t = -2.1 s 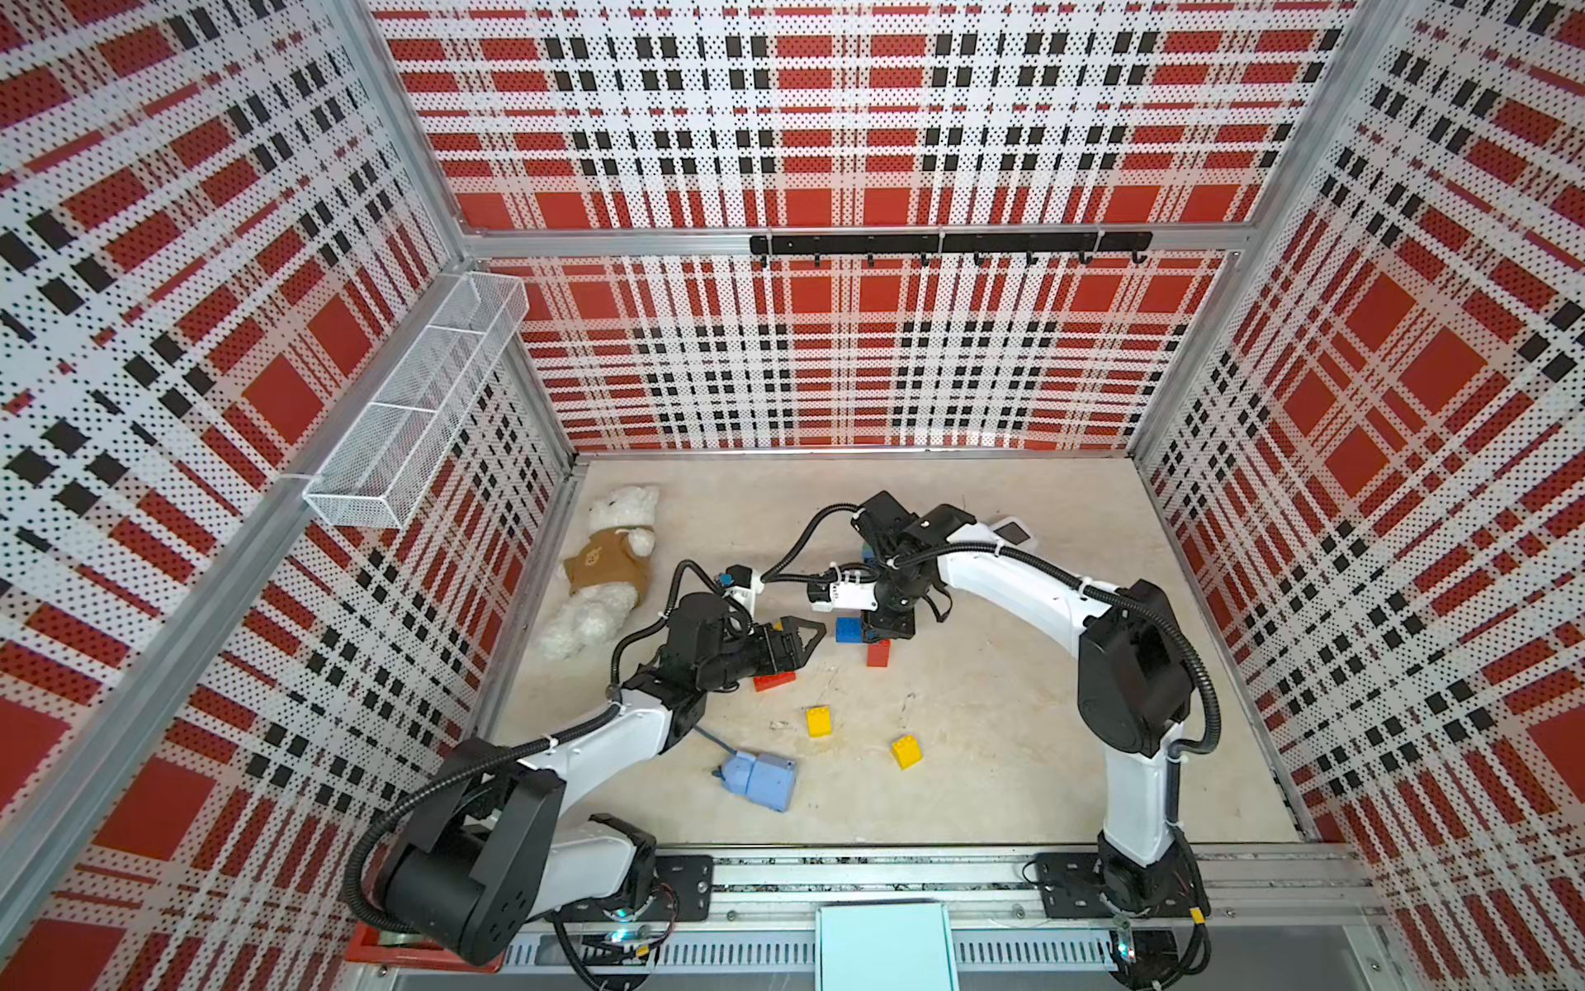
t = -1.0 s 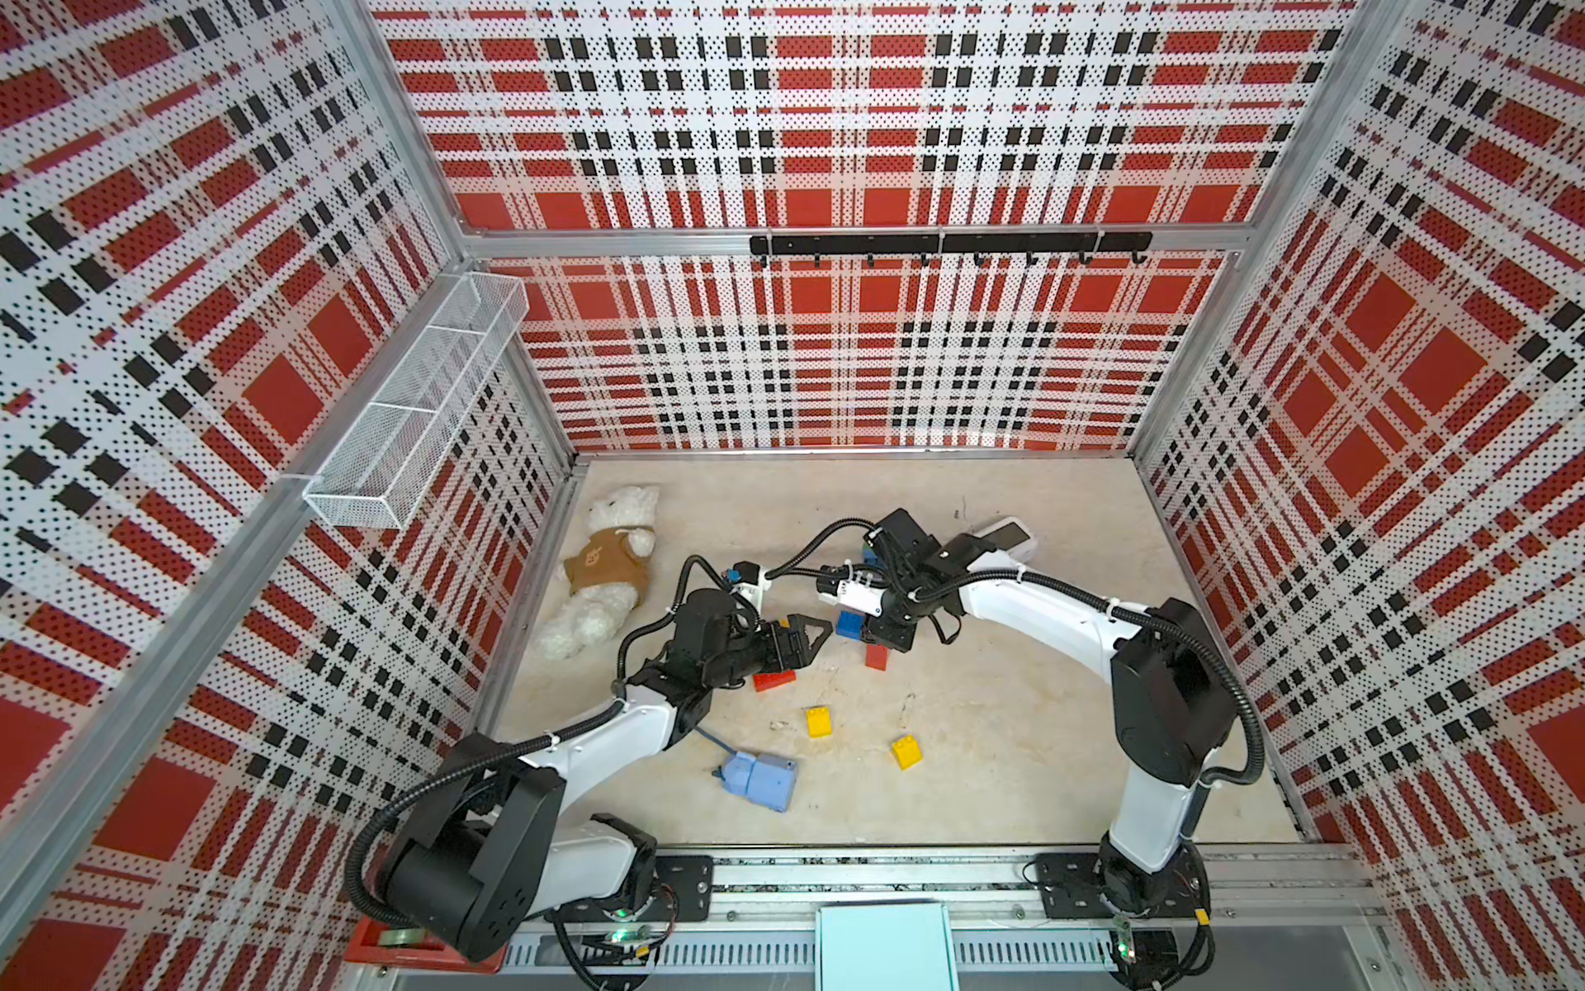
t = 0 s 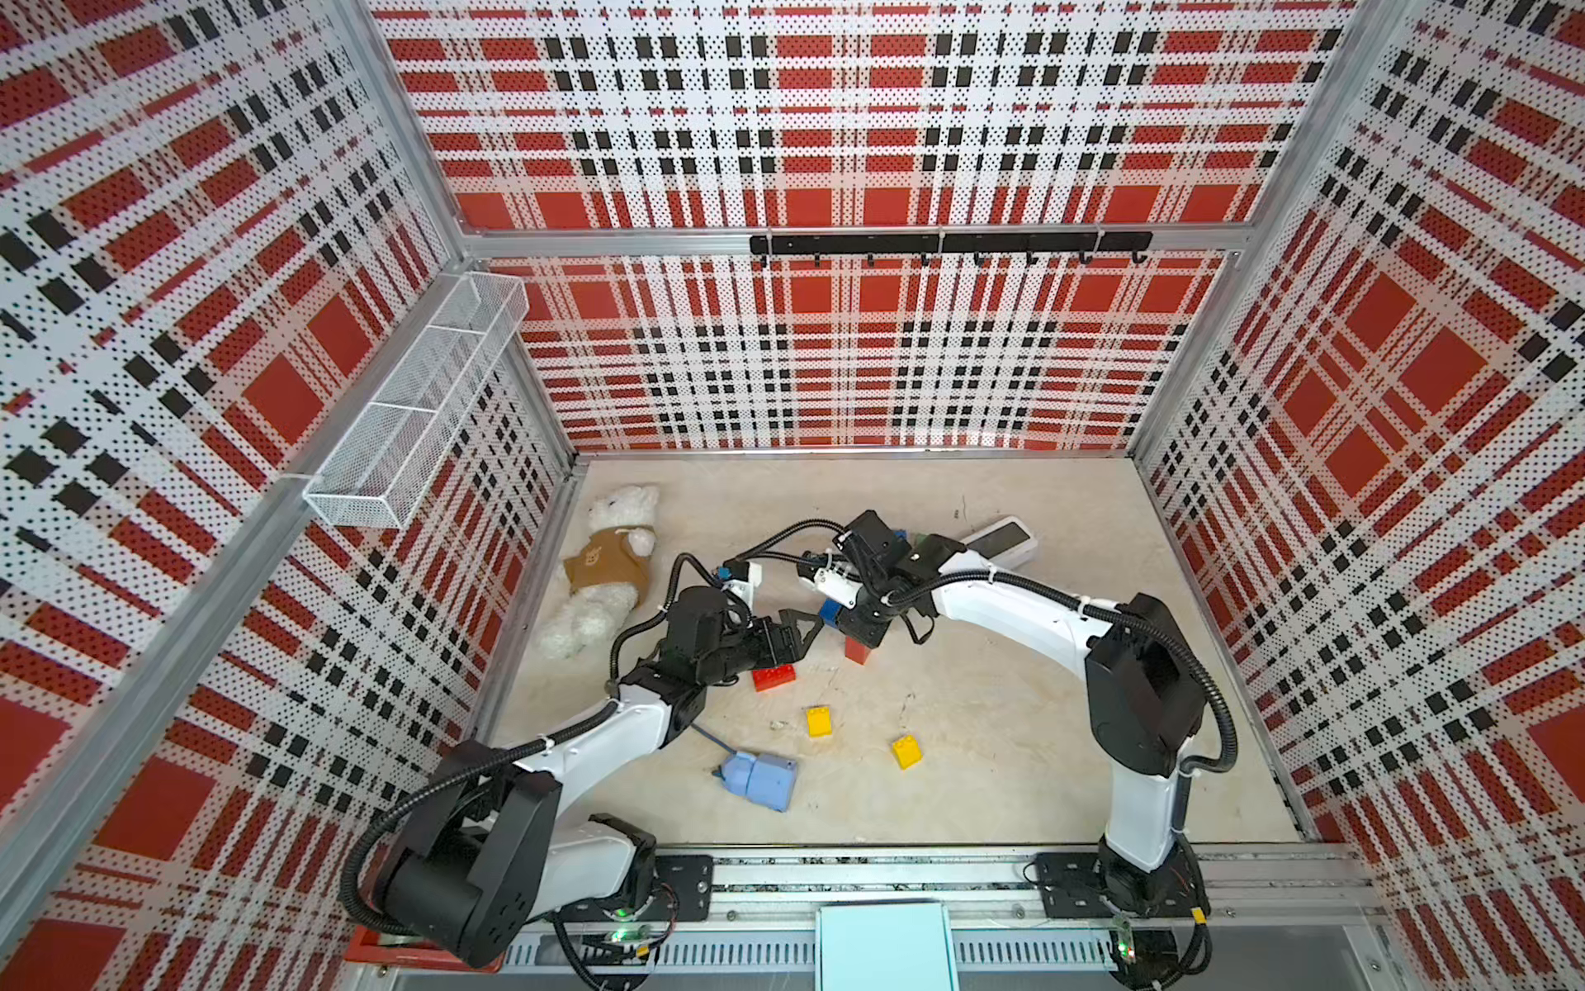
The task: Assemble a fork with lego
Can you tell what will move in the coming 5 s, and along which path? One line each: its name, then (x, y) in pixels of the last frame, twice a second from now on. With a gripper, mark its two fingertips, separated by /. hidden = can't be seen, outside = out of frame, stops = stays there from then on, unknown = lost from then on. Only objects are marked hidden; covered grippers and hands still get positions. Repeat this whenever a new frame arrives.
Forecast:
long red lego brick: (773, 674) (773, 674) (773, 674) (773, 674) hidden hidden hidden hidden (774, 658) (867, 639) (881, 639)
robot's left gripper: (782, 628)/(821, 621) (781, 628)/(820, 622) (749, 618)/(791, 608) (648, 656)/(679, 620) (647, 655)/(673, 618) (649, 654)/(675, 618) (649, 655)/(674, 619) (649, 655)/(674, 619) (659, 646)/(688, 613) (775, 646)/(819, 637) (783, 641)/(826, 633)
robot's right gripper: (843, 629)/(853, 613) (839, 636)/(857, 606) (835, 629)/(851, 592) (764, 675)/(759, 643) (763, 687)/(755, 654) (761, 689)/(755, 664) (765, 687)/(760, 667) (767, 686)/(763, 668) (760, 664)/(761, 643) (873, 641)/(882, 623) (872, 640)/(882, 625)

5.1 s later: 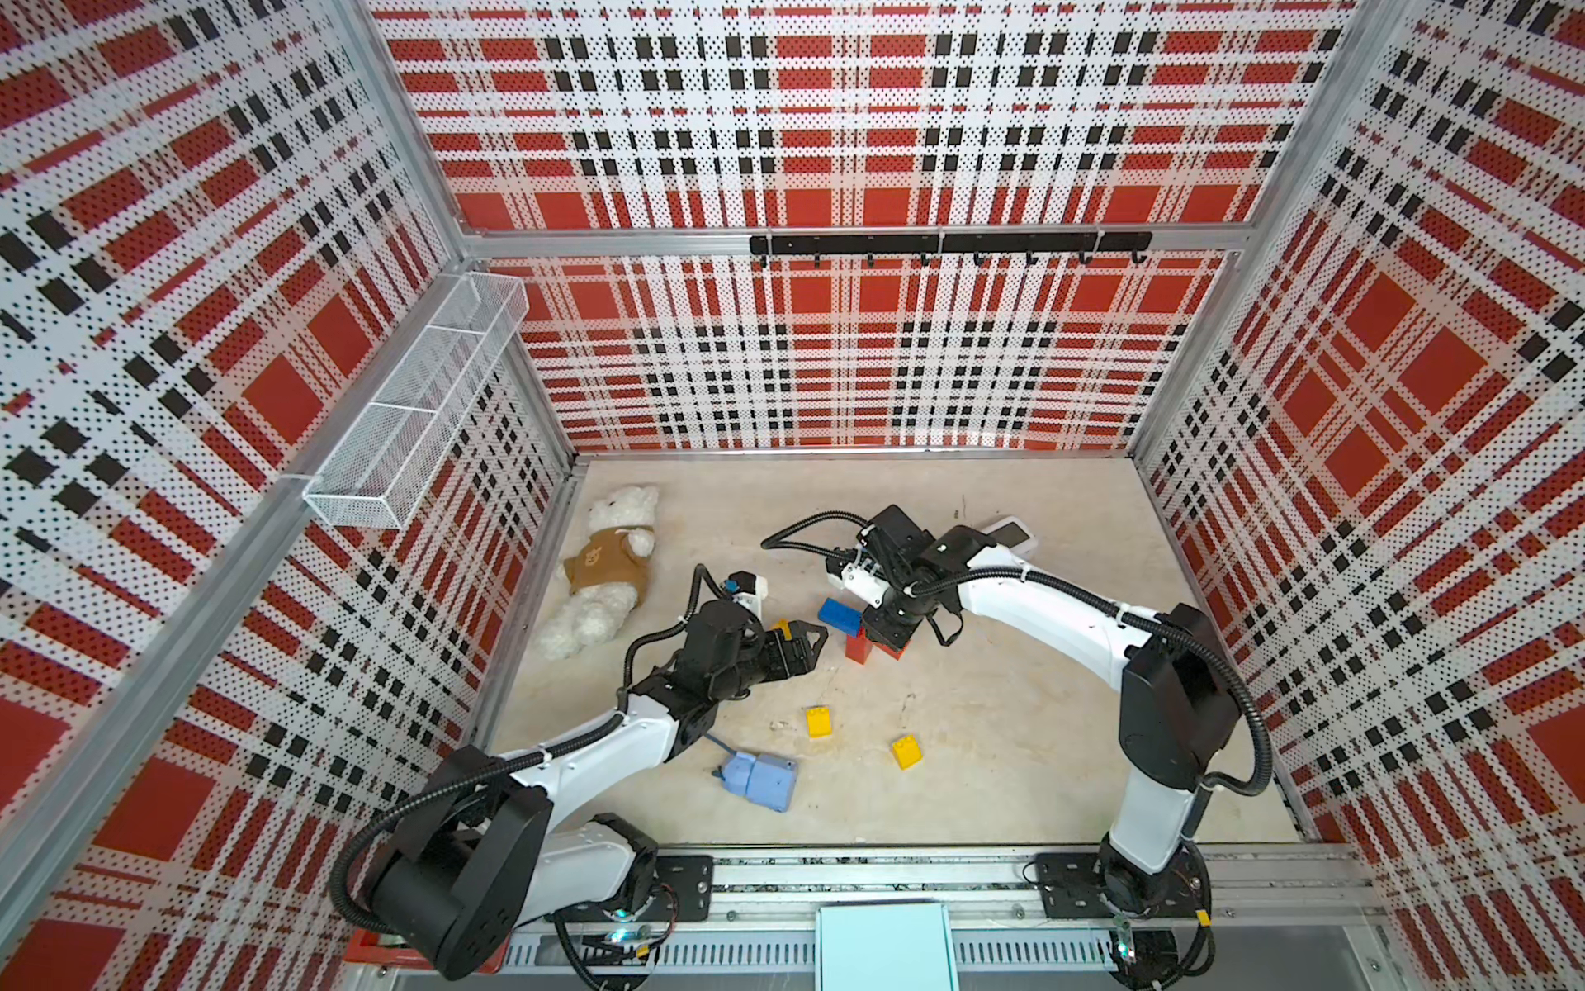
robot's left gripper: (784, 641)/(827, 633) (782, 638)/(824, 629) (781, 637)/(823, 628) (777, 640)/(818, 630) (774, 643)/(815, 632) (772, 645)/(813, 634) (772, 644)/(812, 633) (768, 640)/(808, 629) (713, 640)/(754, 619) (692, 650)/(723, 621) (696, 645)/(726, 618)
robot's right gripper: (869, 637)/(880, 622) (864, 635)/(875, 620) (863, 636)/(874, 622) (861, 637)/(872, 622) (861, 638)/(871, 622) (861, 638)/(871, 622) (860, 637)/(870, 622) (852, 628)/(883, 589) (796, 613)/(825, 588) (757, 634)/(785, 613) (769, 636)/(795, 619)

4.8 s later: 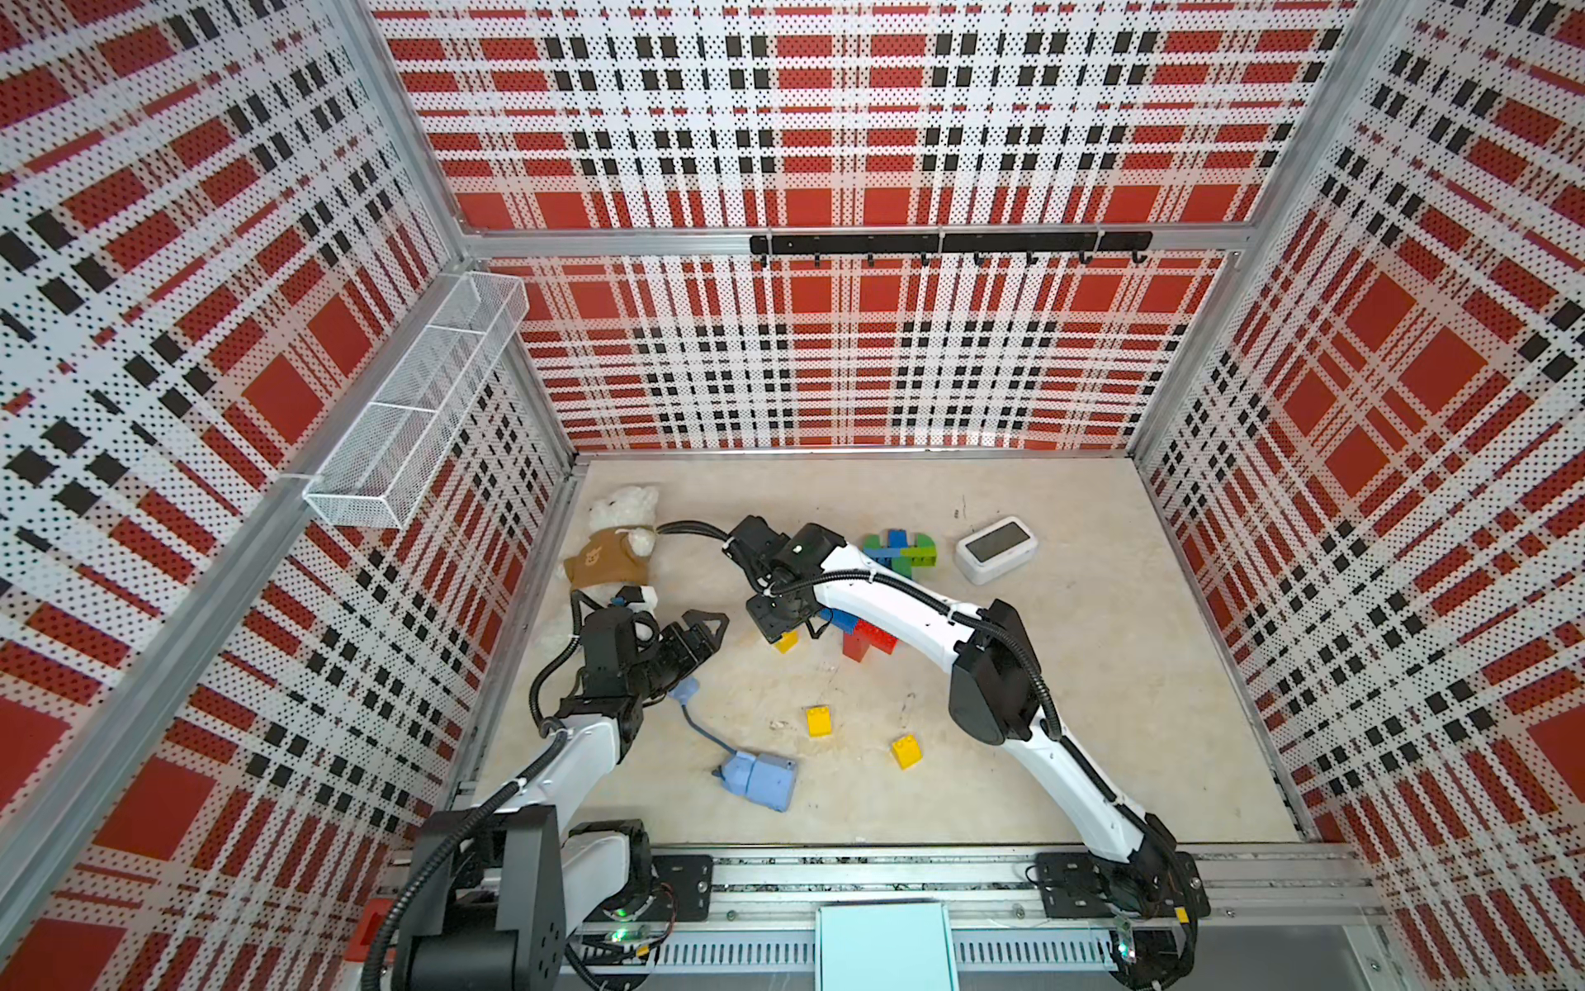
small yellow lego brick: (785, 637) hidden hidden (814, 585) (857, 610) stops
robot's left gripper: (695, 646)/(725, 619) (696, 645)/(725, 618) (696, 637)/(726, 613) (764, 636)/(805, 627) (797, 644)/(838, 637) (797, 643)/(837, 636) stops
robot's right gripper: (767, 627)/(795, 609) (773, 639)/(794, 626) (765, 635)/(782, 624) (854, 563)/(872, 553) (853, 614)/(868, 600) (854, 620)/(868, 605) (856, 622)/(869, 607) (855, 622)/(866, 606) (854, 623)/(865, 607) (854, 625)/(865, 609) (849, 626)/(882, 590)

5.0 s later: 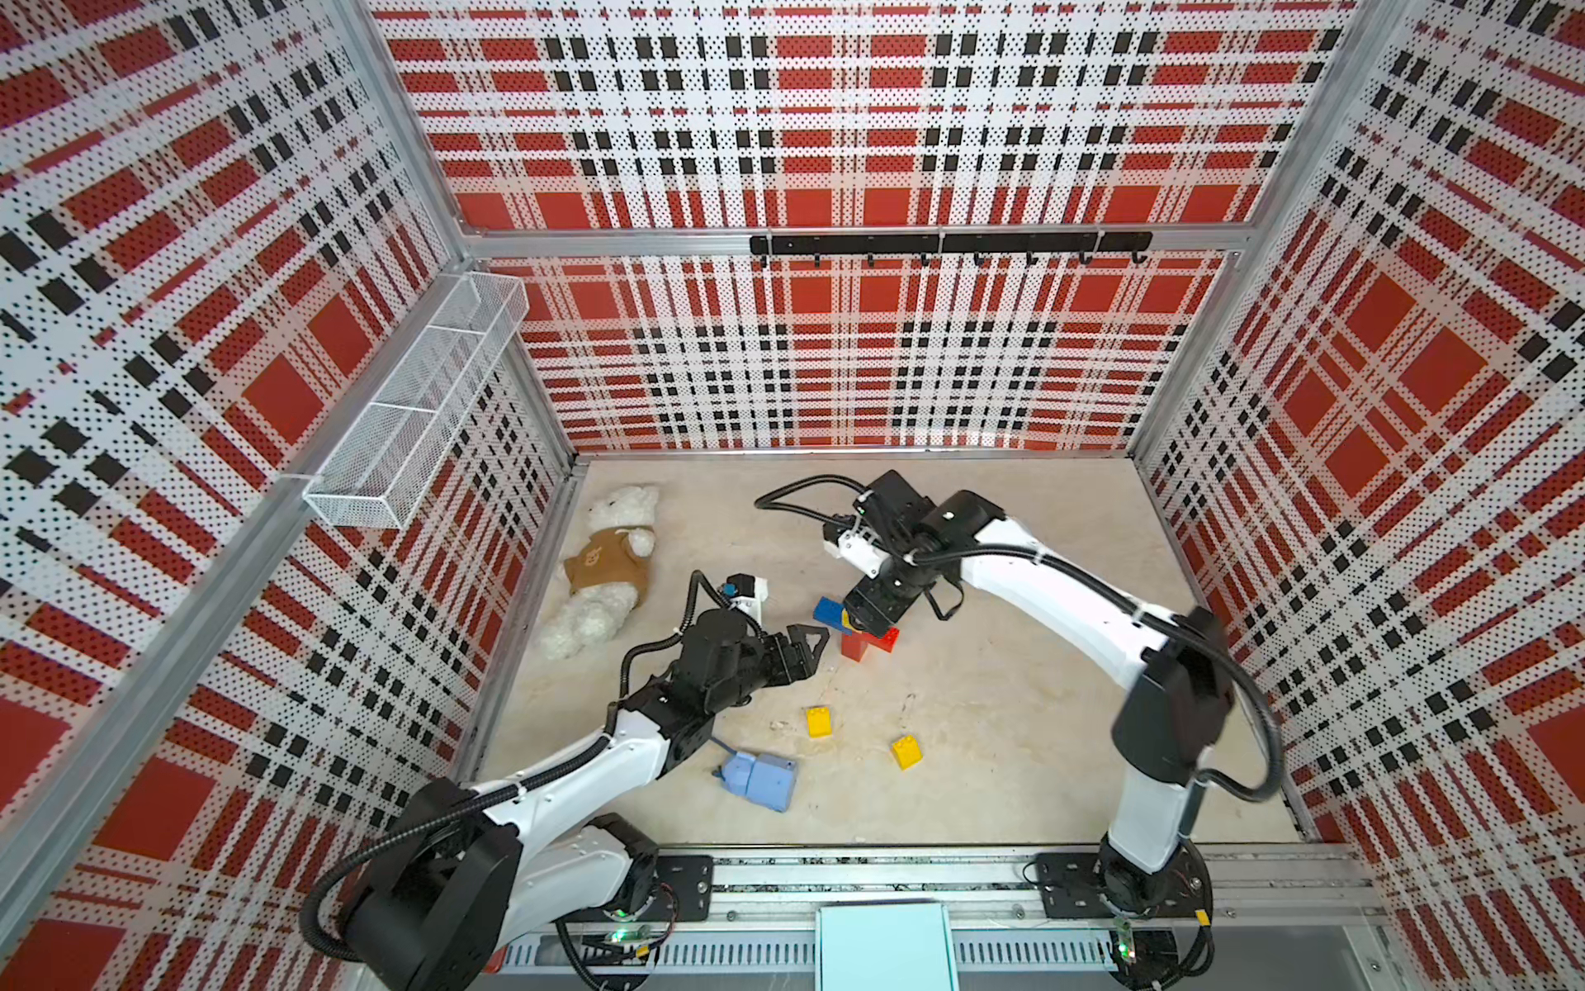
small yellow lego brick: (906, 748) (906, 748) hidden hidden hidden (929, 609) hidden hidden hidden hidden hidden
robot's left gripper: (787, 640)/(827, 633) (824, 695)/(869, 707) (825, 718)/(872, 733) (824, 718)/(871, 733) (807, 688)/(853, 697) (828, 597)/(855, 600) (835, 604)/(854, 604) (843, 604)/(858, 604) stops
robot's right gripper: (853, 624)/(887, 588) (893, 703)/(930, 679) (884, 744)/(919, 725) (895, 749)/(920, 737) (903, 731)/(922, 721) (921, 616)/(940, 607) (887, 617)/(901, 603) (884, 627)/(897, 612) stops

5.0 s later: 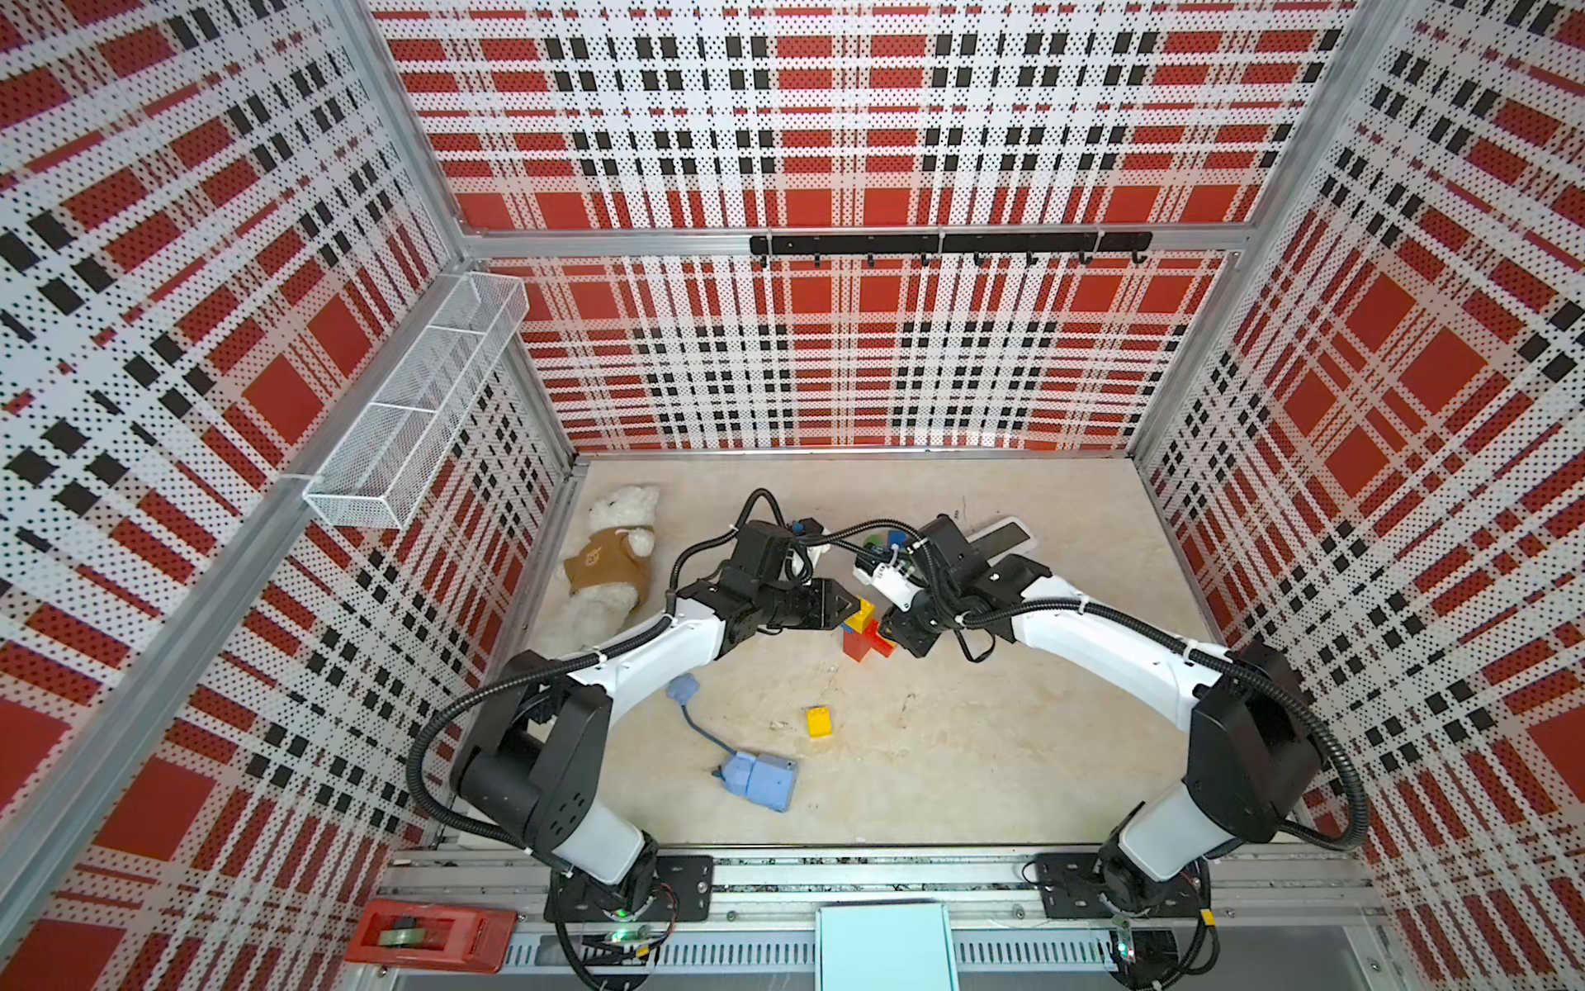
robot's right gripper: (880, 632)/(891, 617) (875, 631)/(888, 616) (875, 637)/(887, 622) (875, 637)/(886, 623) (875, 637)/(887, 622) (873, 636)/(885, 621) (871, 619)/(919, 588) (886, 608)/(919, 630) (874, 615)/(894, 646) stops

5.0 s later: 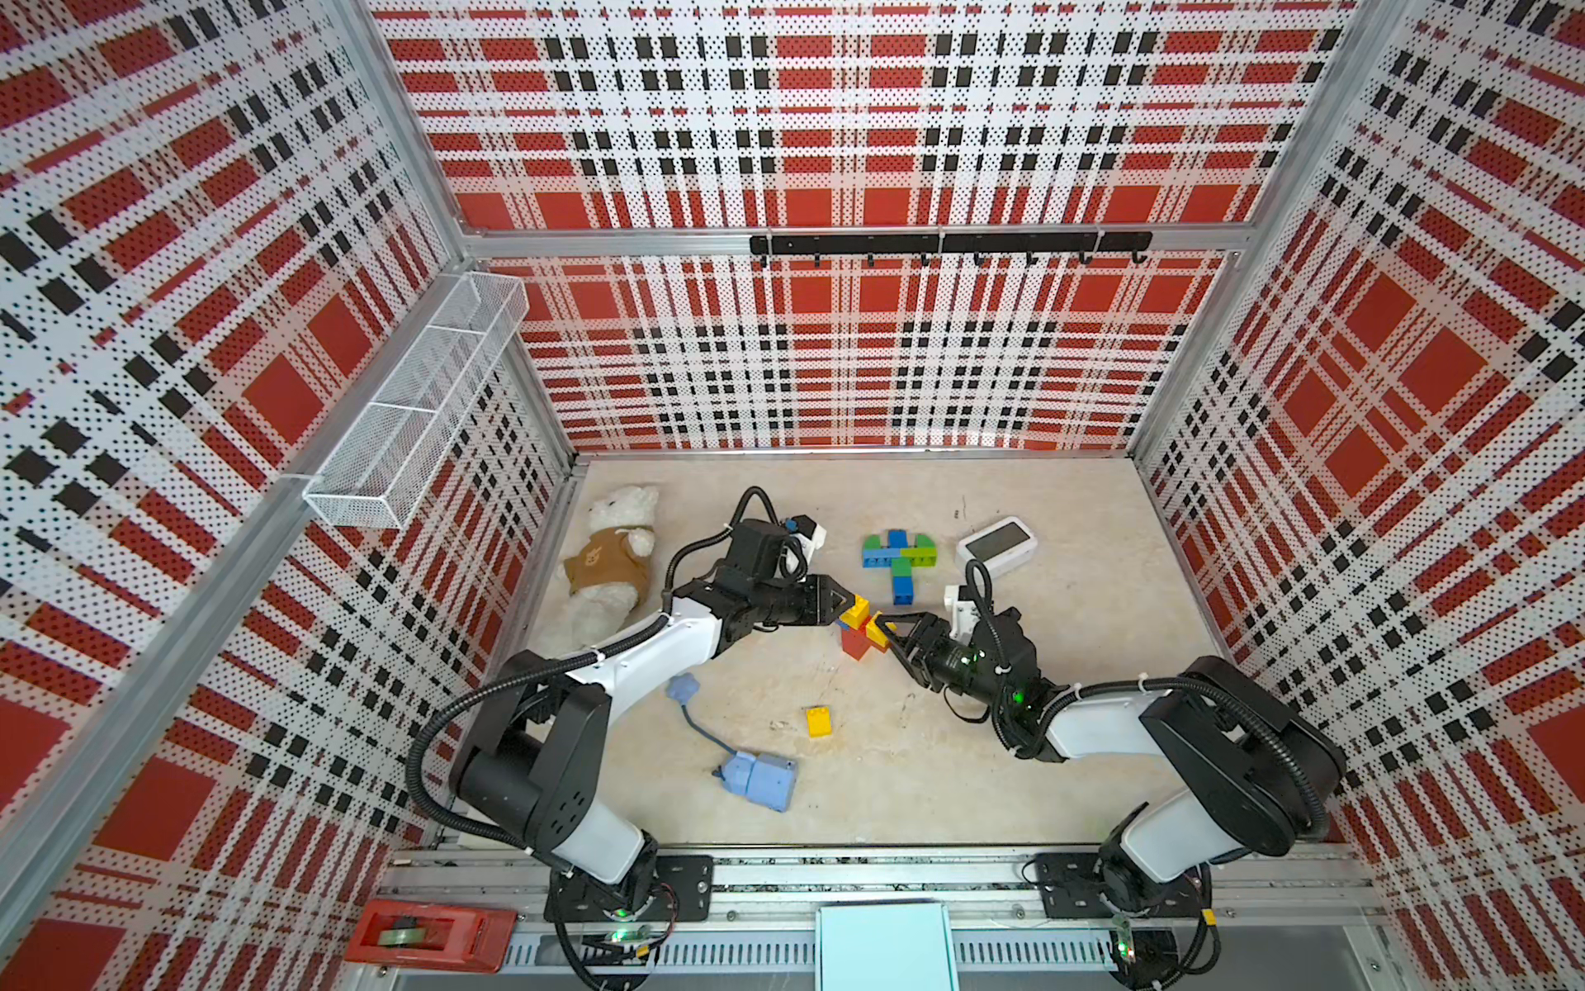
robot's left gripper: (843, 604)/(856, 604) (847, 607)/(860, 607) (849, 607)/(867, 608) (846, 604)/(863, 603) (842, 603)/(858, 602) (836, 607)/(852, 606) (836, 608)/(852, 606) (839, 597)/(857, 595) (852, 577)/(871, 576) (839, 611)/(857, 611) (838, 645)/(858, 645)
robot's right gripper: (877, 621)/(886, 641) (883, 623)/(910, 648) (884, 646)/(926, 641) (876, 645)/(916, 634) (875, 643)/(913, 633) (870, 639)/(912, 626) (868, 644)/(912, 627) (873, 658)/(921, 640) (890, 652)/(942, 638) (901, 638)/(956, 630) (905, 611)/(960, 606)

